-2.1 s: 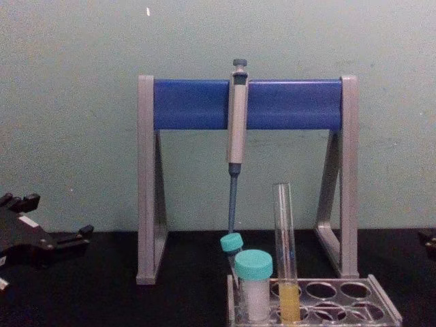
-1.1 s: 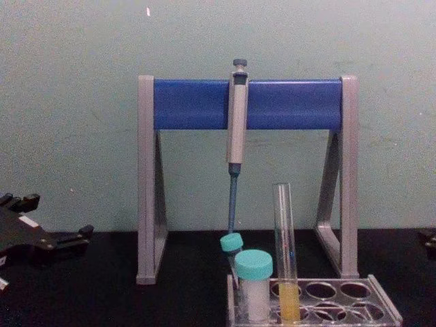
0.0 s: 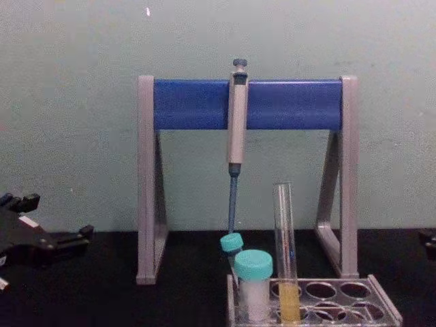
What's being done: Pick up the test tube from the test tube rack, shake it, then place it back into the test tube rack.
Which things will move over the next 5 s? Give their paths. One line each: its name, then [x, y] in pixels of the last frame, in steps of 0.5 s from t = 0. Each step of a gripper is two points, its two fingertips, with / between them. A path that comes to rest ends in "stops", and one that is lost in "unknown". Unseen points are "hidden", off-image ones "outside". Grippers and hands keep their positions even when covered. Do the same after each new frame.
robot's right gripper: [424, 234]/outside [424, 234]/outside [424, 234]/outside [418, 232]/outside [385, 236]/[434, 212] [338, 260]/[381, 235] [303, 250]/[345, 228] [275, 239]/[316, 220] [261, 244]/[302, 223] [260, 246]/[301, 224] [265, 242]/[296, 226]

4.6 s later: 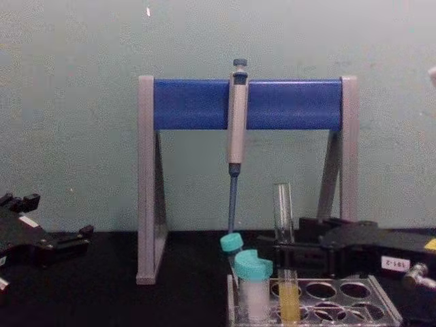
glass test tube with yellow liquid: [287, 262] [287, 262] [286, 262] [287, 261] [292, 254] [299, 234] [306, 201] [310, 174] [321, 178] [349, 184] [314, 182]
robot's right gripper: [260, 246]/[302, 224] [267, 241]/[295, 226] [279, 236]/[288, 231] [279, 236]/[288, 231] [286, 228]/[296, 222] [294, 207]/[304, 201] [305, 155]/[314, 151] [309, 139]/[319, 135] [318, 137]/[328, 133] [348, 146]/[358, 142] [308, 141]/[318, 137]

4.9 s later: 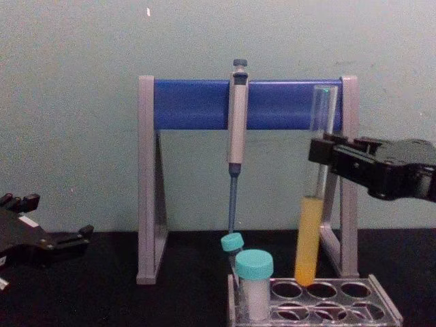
glass test tube with yellow liquid: [315, 185] [309, 167] [321, 164] [346, 174] [350, 183] [335, 172] [325, 163] [341, 167] [354, 179] [320, 173] [303, 166]
robot's right gripper: [315, 146]/[325, 141] [308, 131]/[318, 127] [320, 129]/[330, 125] [354, 133]/[364, 129] [333, 152]/[343, 148] [308, 131]/[318, 127] [323, 127]/[333, 124] [340, 130]/[350, 127] [360, 147]/[370, 143] [319, 152]/[329, 148] [299, 123]/[309, 119]

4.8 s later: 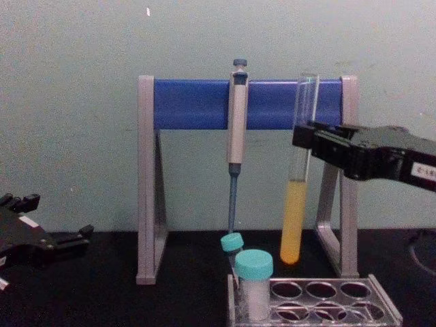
glass test tube with yellow liquid: [300, 169] [309, 161] [318, 153] [321, 157] [322, 164] [318, 178] [310, 197] [303, 215] [299, 229] [296, 244] [294, 251]
robot's right gripper: [298, 131]/[308, 128] [310, 118]/[320, 114] [319, 118]/[329, 114] [319, 119]/[330, 116] [321, 121]/[331, 118] [317, 144]/[327, 140] [307, 165]/[317, 160] [302, 174]/[312, 170] [299, 197]/[308, 192] [293, 214]/[303, 209] [291, 227]/[300, 222]

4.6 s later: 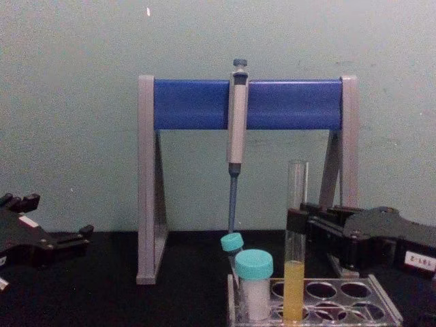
glass test tube with yellow liquid: [295, 247] [294, 252] [294, 258] [293, 263] stops
robot's right gripper: [293, 217]/[302, 211] [290, 229]/[300, 224] [290, 237]/[299, 232] [290, 240]/[300, 234] [282, 243]/[303, 231] [273, 248]/[312, 226] [272, 249]/[314, 225] [291, 166]/[334, 149] [375, 125]/[429, 113] [411, 211]/outside [401, 273]/outside

